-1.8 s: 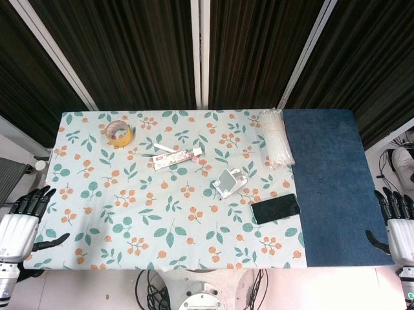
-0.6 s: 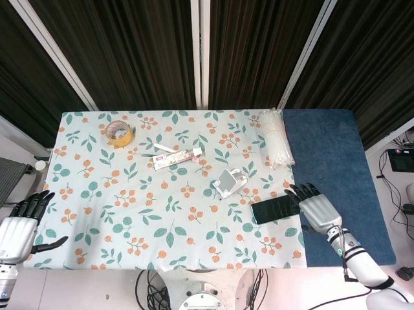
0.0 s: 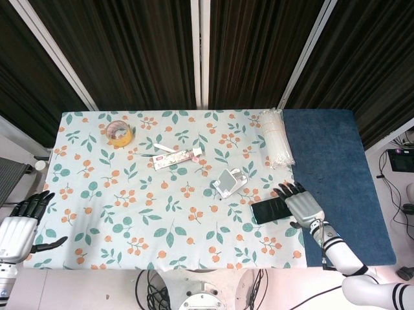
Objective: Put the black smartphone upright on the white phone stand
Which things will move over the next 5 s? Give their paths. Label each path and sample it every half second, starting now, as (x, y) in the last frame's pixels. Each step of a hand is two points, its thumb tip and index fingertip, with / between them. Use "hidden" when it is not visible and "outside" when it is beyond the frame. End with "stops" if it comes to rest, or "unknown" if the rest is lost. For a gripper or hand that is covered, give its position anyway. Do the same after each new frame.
black smartphone: (275, 209) (275, 209) (275, 209) (274, 209) (274, 208) (275, 204) (280, 190) (273, 166) (249, 152) (237, 157) (234, 166)
left robot hand: (67, 238)/(54, 193) (67, 238)/(54, 193) (66, 237)/(53, 193) (64, 237)/(51, 193) (63, 238)/(50, 193) (62, 238)/(50, 194) (62, 238)/(50, 193) (62, 238)/(49, 194) (60, 240)/(47, 196) stops
right robot hand: (290, 223)/(274, 189) (287, 221)/(272, 191) (285, 220)/(271, 193) (283, 219)/(271, 194) (283, 218)/(271, 194) (283, 215)/(272, 191) (288, 201)/(278, 176) (283, 177)/(272, 151) (257, 163)/(240, 140) (245, 170)/(217, 152) (245, 174)/(215, 158)

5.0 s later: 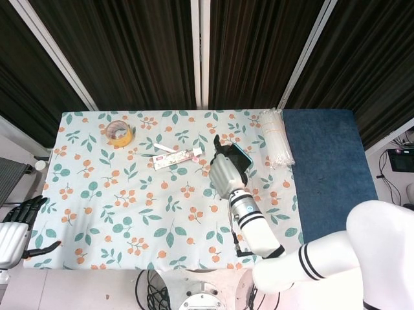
black smartphone: (234, 166) (236, 169) (237, 170) (237, 170) (235, 170) (235, 173) (233, 174) stops
left robot hand: (61, 242)/(47, 198) (59, 244)/(45, 200) (58, 243)/(44, 200) (56, 244)/(42, 200) (56, 245)/(41, 201) (56, 245)/(42, 201) (56, 245)/(42, 201) (55, 245)/(41, 201) stops
right robot hand: (245, 174)/(215, 158) (248, 178)/(224, 156) (249, 178)/(226, 156) (247, 178)/(226, 157) (245, 178)/(224, 157) (245, 180)/(225, 159) (243, 182)/(224, 161) stops

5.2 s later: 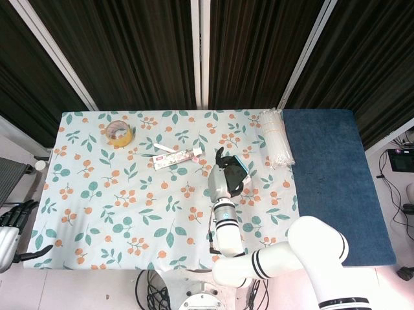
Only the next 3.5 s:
left robot hand: (52, 246)/(38, 202) (53, 246)/(39, 202) (52, 246)/(38, 202) (52, 246)/(38, 202) (52, 247)/(38, 203) (54, 247)/(40, 203) (58, 245)/(45, 201) (63, 242)/(52, 197)
right robot hand: (242, 183)/(223, 163) (241, 181)/(222, 161) (241, 182)/(221, 162) (241, 182)/(219, 163) (242, 182)/(213, 164) (234, 185)/(201, 165) (241, 181)/(226, 138) (332, 199)/(337, 158)

